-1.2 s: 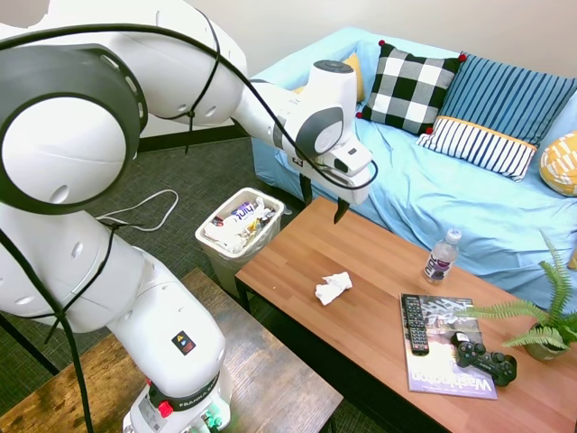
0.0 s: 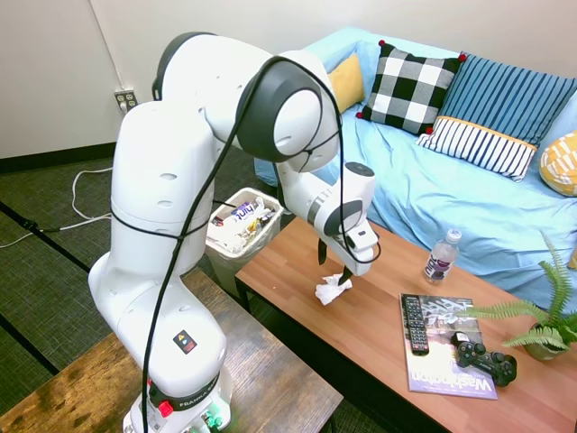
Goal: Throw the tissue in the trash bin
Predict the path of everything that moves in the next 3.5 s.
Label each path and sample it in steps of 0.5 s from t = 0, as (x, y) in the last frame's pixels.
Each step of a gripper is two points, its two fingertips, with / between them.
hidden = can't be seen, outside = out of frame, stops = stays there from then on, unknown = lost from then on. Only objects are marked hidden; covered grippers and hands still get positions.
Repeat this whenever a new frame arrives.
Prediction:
crumpled white tissue: (334, 288) (334, 288) (334, 289) (334, 286) (320, 256) (275, 215) (240, 202) (231, 204)
robot gripper: (321, 264)/(339, 285) (327, 276)/(343, 296) (331, 281)/(343, 296) (334, 279)/(339, 287) (317, 247)/(320, 252) (271, 207)/(275, 211) (237, 193)/(242, 197) (228, 195)/(235, 198)

